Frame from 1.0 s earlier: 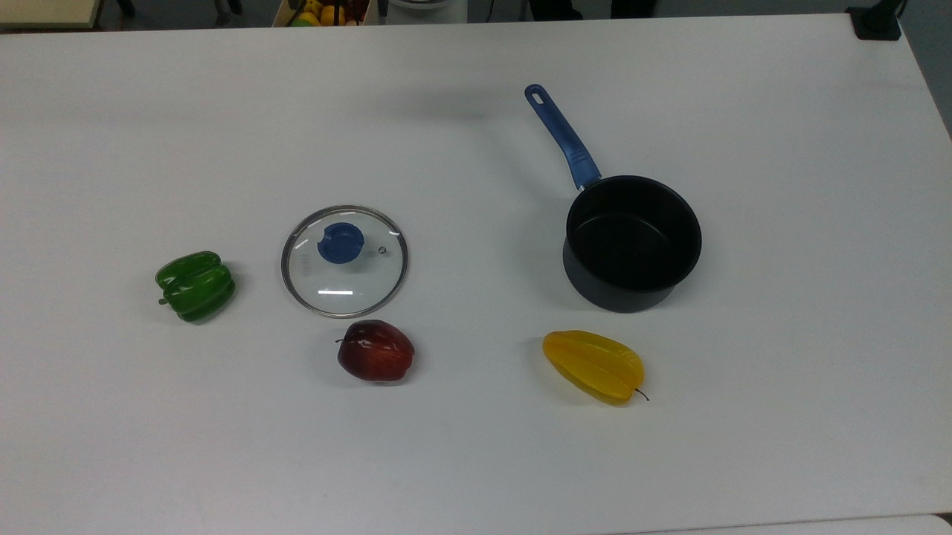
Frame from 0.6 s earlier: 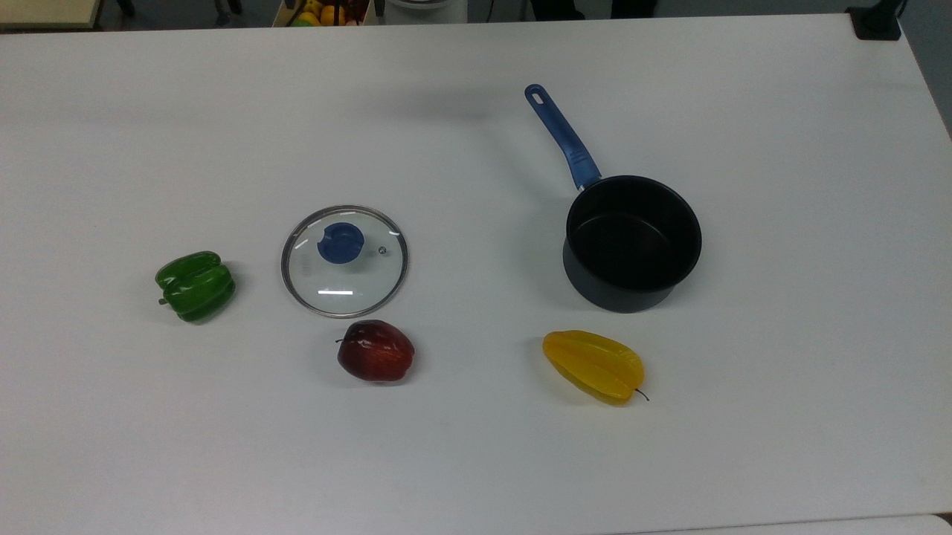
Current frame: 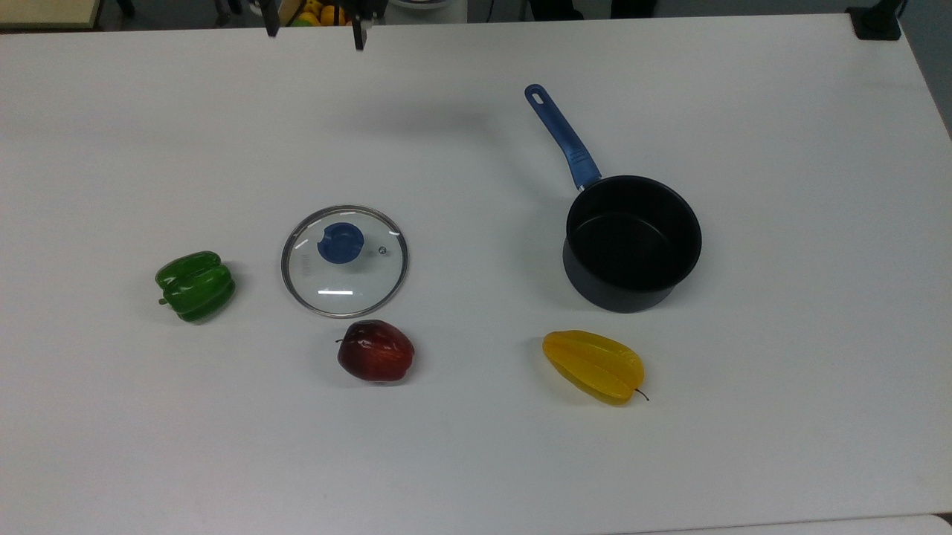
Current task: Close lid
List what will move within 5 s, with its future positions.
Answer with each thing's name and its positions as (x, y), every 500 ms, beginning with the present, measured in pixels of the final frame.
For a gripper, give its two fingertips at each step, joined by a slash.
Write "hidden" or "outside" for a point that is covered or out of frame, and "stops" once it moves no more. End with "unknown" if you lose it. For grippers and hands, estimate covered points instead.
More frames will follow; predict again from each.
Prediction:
glass lid with blue knob: (345, 262) (345, 262) (345, 262) (345, 262) (344, 262) (342, 262) (379, 239) (524, 213) (610, 200) (629, 224) (632, 231)
black two-finger gripper: (272, 36)/(360, 49) (291, 134)/(364, 157) (304, 211)/(369, 234) (312, 237)/(367, 256) (317, 244)/(362, 262) (316, 244)/(359, 260) (350, 220)/(397, 236) (498, 198)/(551, 204) (590, 183)/(645, 183) (611, 202)/(662, 207) (614, 211)/(665, 214)

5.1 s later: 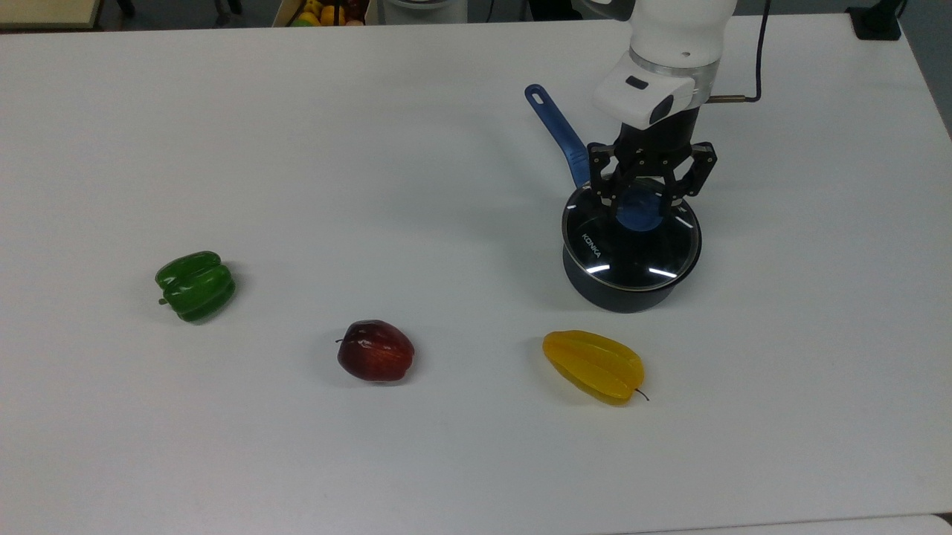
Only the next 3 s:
black two-finger gripper: (614, 213)/(665, 215) (618, 213)/(668, 215) (620, 213)/(671, 215) (611, 213)/(679, 215) (573, 191)/(660, 197) (451, 135)/(540, 139) (348, 85)/(439, 85)

